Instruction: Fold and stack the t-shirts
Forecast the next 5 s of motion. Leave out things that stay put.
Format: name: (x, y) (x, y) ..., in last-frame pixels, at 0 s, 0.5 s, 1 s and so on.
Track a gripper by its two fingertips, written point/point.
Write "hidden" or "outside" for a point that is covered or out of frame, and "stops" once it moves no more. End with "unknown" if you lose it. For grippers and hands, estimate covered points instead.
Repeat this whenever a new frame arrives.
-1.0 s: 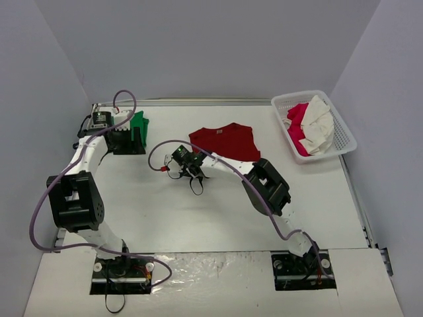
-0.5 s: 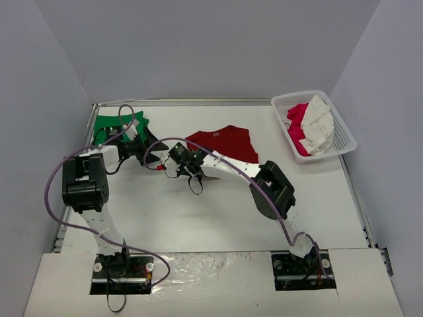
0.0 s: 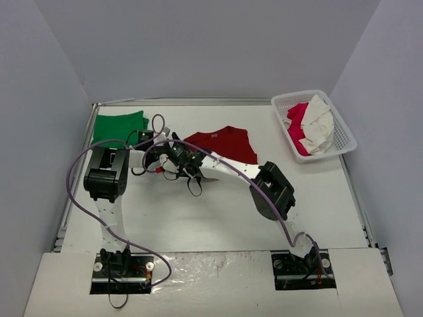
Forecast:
dark red t-shirt: (221, 147) (221, 147) (222, 147) (212, 148) (194, 146) (183, 139) (163, 133) (154, 127) (145, 121) (143, 118) (139, 116)
left gripper: (173, 155)/(177, 137) (184, 152)/(186, 139) (185, 150)/(186, 141) (182, 152)/(183, 147) (169, 147)/(171, 144) (157, 132)/(161, 130) (143, 121)/(148, 119) (137, 113)/(141, 112) (131, 107)/(135, 105) (129, 104)/(133, 102) (124, 102)/(130, 101)
right gripper: (199, 179)/(202, 167) (195, 180)/(199, 168) (196, 179)/(200, 167) (225, 185)/(229, 172) (263, 193)/(269, 180) (256, 199)/(263, 186) (254, 202)/(260, 190) (253, 202)/(259, 190) stops

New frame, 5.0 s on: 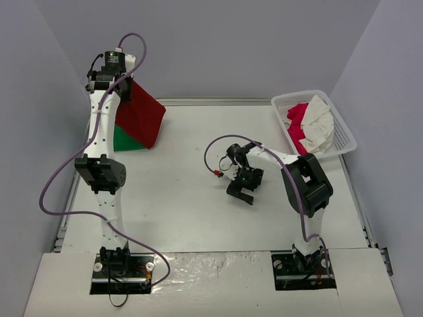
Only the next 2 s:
dark red t-shirt: (139, 116) (134, 122) (129, 129) stops
left gripper: (126, 102)/(130, 100) (105, 103)/(122, 103) (85, 105)/(114, 106) (100, 128)/(118, 116) (120, 149)/(125, 124)
right gripper: (252, 203)/(256, 190) (252, 203)/(256, 190) (253, 203)/(256, 190) (252, 198)/(257, 185) (251, 193)/(258, 181)

